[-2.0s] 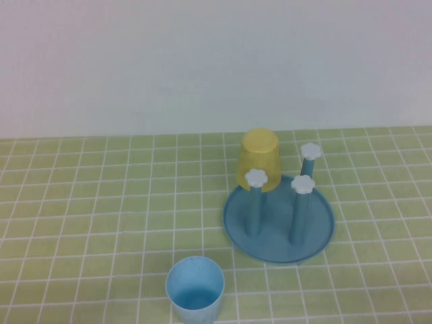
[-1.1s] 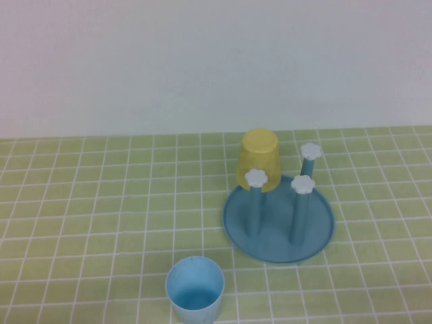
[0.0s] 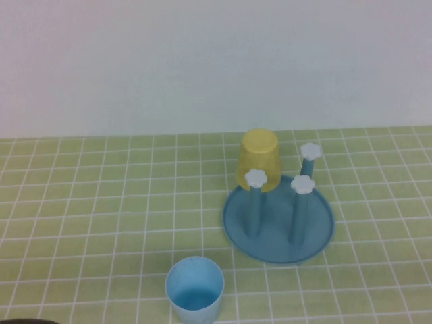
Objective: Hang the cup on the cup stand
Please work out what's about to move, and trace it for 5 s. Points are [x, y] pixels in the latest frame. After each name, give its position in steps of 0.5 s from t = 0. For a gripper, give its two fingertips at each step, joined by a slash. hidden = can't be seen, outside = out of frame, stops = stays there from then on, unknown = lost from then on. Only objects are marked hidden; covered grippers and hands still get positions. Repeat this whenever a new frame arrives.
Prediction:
light blue cup: [195, 290] [195, 290] [195, 290] [195, 290] [195, 290] [195, 290] [192, 290] [208, 257] [310, 236] [360, 247] [410, 258]
left gripper: outside outside [18, 289]/[34, 226] [110, 209]/[76, 182] [178, 244]/[169, 221] [181, 270]/[195, 257] [175, 280]/[197, 270] [184, 255]/[186, 242] [281, 230]/[267, 217] [336, 241]/[321, 228] [391, 252]/[375, 239]

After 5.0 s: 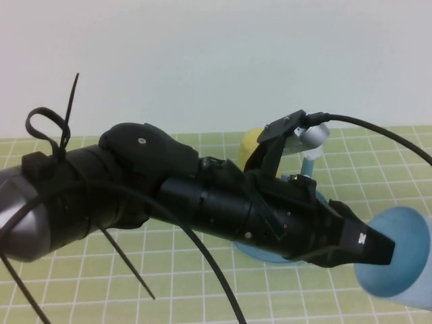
light blue cup: [410, 258] [415, 262] [417, 268] [417, 268] [417, 267] [419, 265] [423, 261] [420, 256] [417, 244] [419, 204] [420, 163]
left gripper: [391, 252]/[375, 239] [400, 258]/[383, 244] [408, 263]/[390, 247] [404, 249]/[383, 232] [389, 221]/[361, 202] [431, 273]/[422, 243] [431, 282]/[429, 244] [431, 275]/[428, 242] [431, 262]/[427, 232] [431, 222]/[428, 194] [431, 182]/[429, 157]

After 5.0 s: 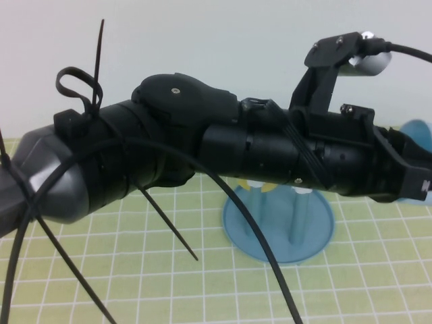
light blue cup: [420, 163] [419, 108] [427, 110] hidden hidden hidden hidden hidden hidden hidden hidden
left gripper: [431, 182]/[429, 157] [431, 146]/[429, 113] outside outside outside outside outside outside outside outside [198, 213]/[228, 115]

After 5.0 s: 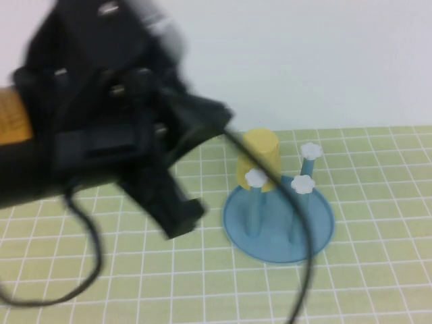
light blue cup: hidden [405, 126] [346, 112] [313, 124] [312, 136] [312, 163] [312, 169] stops
left gripper: [198, 213]/[228, 115] [153, 237]/[173, 131] [158, 218]/[171, 117] [156, 217]/[169, 116] [156, 215]/[168, 114] [157, 215]/[169, 113] [158, 210]/[169, 107] [158, 206]/[170, 103] [159, 206]/[170, 102] [159, 207]/[169, 103] [135, 183]/[141, 91]
right gripper: outside outside [323, 109]/[349, 95] [290, 124]/[314, 109] [288, 134]/[313, 118] [284, 153]/[313, 135] [292, 116]/[323, 109] outside outside outside outside

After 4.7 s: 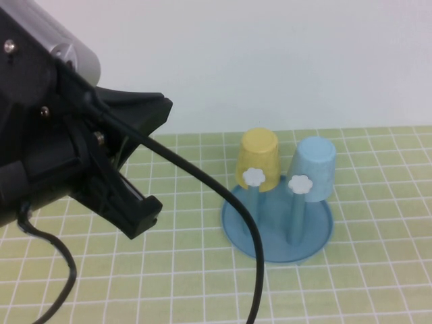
left gripper: [159, 207]/[169, 103] [120, 168]/[122, 83] outside outside outside outside outside outside outside outside outside

